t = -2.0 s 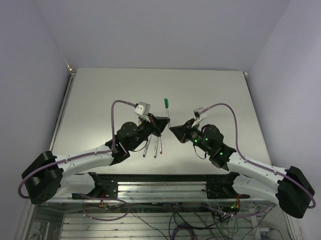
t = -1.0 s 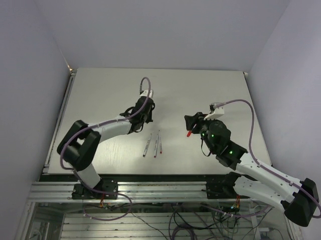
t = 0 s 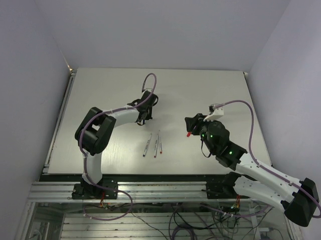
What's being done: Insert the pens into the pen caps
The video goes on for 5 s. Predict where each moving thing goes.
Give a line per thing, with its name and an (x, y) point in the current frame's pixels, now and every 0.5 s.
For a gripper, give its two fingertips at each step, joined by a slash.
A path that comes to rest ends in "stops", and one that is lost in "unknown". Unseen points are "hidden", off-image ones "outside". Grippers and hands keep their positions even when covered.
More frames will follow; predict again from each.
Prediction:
robot's left gripper: (146, 116)/(146, 116) (145, 116)/(146, 116) (144, 116)/(147, 116) (143, 108)/(147, 108) (144, 133)/(148, 135) (144, 140)/(149, 142) (144, 144)/(149, 146) (144, 146)/(149, 148) (147, 144)/(151, 146) (150, 146)/(150, 146) (147, 146)/(147, 146)
robot's right gripper: (186, 117)/(192, 118) (185, 118)/(191, 118) (185, 118)/(191, 118) (186, 117)/(192, 118) (191, 117)/(197, 118) (193, 118)/(199, 119) (193, 119)/(199, 120) (193, 119)/(198, 120) (193, 119)/(198, 121) (193, 120)/(198, 121) (196, 119)/(201, 120)

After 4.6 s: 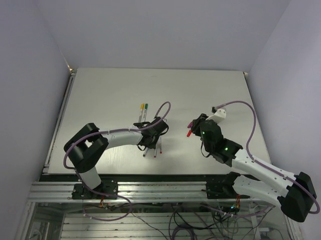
white pen with blue end: (149, 145) (152, 145) (155, 144) (157, 144) (157, 144) (158, 145) (158, 145) (161, 143) (169, 140) (178, 136) (180, 133)
robot's left gripper: (150, 146)/(150, 146) (148, 142)/(148, 142) (155, 144)/(155, 144) (159, 143)/(159, 143) (159, 144)/(159, 144) (159, 144)/(159, 144) (159, 144)/(159, 144) (160, 143)/(160, 143) (170, 142)/(170, 142) (179, 136)/(179, 136) (181, 133)/(181, 133)
robot's right gripper: (194, 120)/(199, 122) (199, 121)/(203, 123) (195, 126)/(199, 127) (192, 127)/(197, 127) (191, 127)/(195, 127) (191, 127)/(194, 127) (191, 128)/(193, 128) (195, 124)/(196, 124) (195, 112)/(197, 113) (188, 109)/(189, 109) (189, 107)/(190, 107)

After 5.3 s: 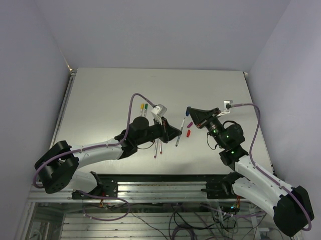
white pen with blue end: (181, 132) (181, 132) (181, 131) (181, 131) (181, 132) (180, 132) (177, 133) (174, 133) (171, 133) (167, 124) (164, 113)
blue pen cap: (188, 112) (187, 112) (187, 112) (186, 113) (185, 114) (183, 116) (180, 118) (177, 119) (173, 120) (167, 111) (161, 101)
robot's left gripper: (181, 132)/(181, 132) (182, 132)/(182, 132) (182, 132)/(182, 132) (182, 132)/(182, 132) (182, 132)/(182, 132) (181, 133)/(181, 133) (178, 131)/(178, 131) (176, 130)/(176, 130) (172, 129)/(172, 129) (166, 115)/(166, 115) (161, 111)/(161, 111)
robot's right gripper: (189, 108)/(190, 108) (188, 108)/(189, 108) (188, 109)/(189, 109) (187, 109)/(188, 109) (186, 110)/(187, 110) (184, 112)/(185, 112) (182, 115)/(183, 114) (178, 117)/(179, 117) (173, 118)/(175, 118) (166, 130)/(167, 130) (172, 122)/(175, 122)

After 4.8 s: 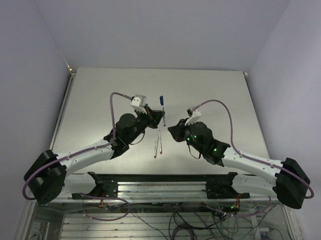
white pen with blue end: (164, 113) hidden hidden hidden (148, 116) stops
blue pen cap: (161, 101) hidden hidden hidden hidden hidden hidden hidden (149, 107) stops
robot's left gripper: (163, 111)/(163, 111) (156, 111)/(156, 111) (152, 112)/(152, 112) (150, 113)/(151, 113) (148, 115)/(151, 115) (150, 108)/(153, 108) (148, 123)/(152, 124) (152, 140)/(156, 141) (154, 146)/(158, 147) stops
robot's right gripper: (168, 128)/(170, 128) (183, 119)/(194, 121) (190, 119)/(200, 121) (189, 118)/(200, 121) (189, 118)/(198, 120) (190, 117)/(201, 120) (203, 113)/(212, 117) (200, 117)/(207, 120) stops

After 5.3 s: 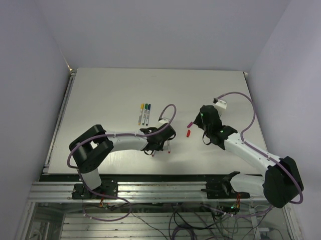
white pen with purple end: (158, 146) (154, 146) (151, 146) (150, 146) (150, 146) (149, 147) (156, 143) (166, 136) (176, 132) (180, 130) (181, 129)
purple pen cap: (190, 125) (190, 125) (190, 125) (190, 125) hidden hidden hidden (192, 109) (188, 110) stops
white pen with red end: (168, 142) (172, 142) stops
robot's left gripper: (156, 147)/(156, 147) (153, 147)/(153, 147) (151, 144)/(151, 144) (149, 146)/(149, 146) (149, 146)/(149, 146) (149, 147)/(149, 147) (150, 145)/(150, 145) (164, 136)/(164, 136) (177, 133)/(177, 133) (181, 130)/(181, 130) (181, 130)/(181, 130)
robot's right gripper: (197, 117)/(205, 120) (194, 121)/(200, 123) (189, 121)/(195, 123) (188, 123)/(194, 124) (189, 124)/(193, 125) (191, 124)/(191, 124) (192, 119)/(193, 119) (193, 109)/(194, 109) (189, 110)/(190, 109) stops

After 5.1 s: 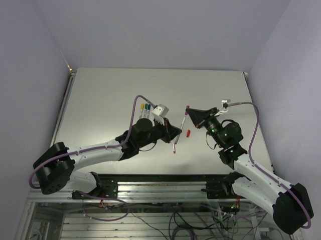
purple pen cap: (187, 110) (186, 111) (185, 112) (184, 113) (184, 113) (183, 113) (182, 114) (181, 114) (179, 116) (178, 118) (178, 119)
robot's right gripper: (188, 108)/(188, 108) (187, 109)/(187, 109) (185, 110)/(186, 110) (185, 111)/(185, 111) (185, 111)/(185, 111) (185, 111)/(185, 111) (183, 112)/(184, 112) (182, 112)/(183, 112) (180, 114)/(181, 114) (178, 115)/(179, 115) (178, 119)/(178, 118)

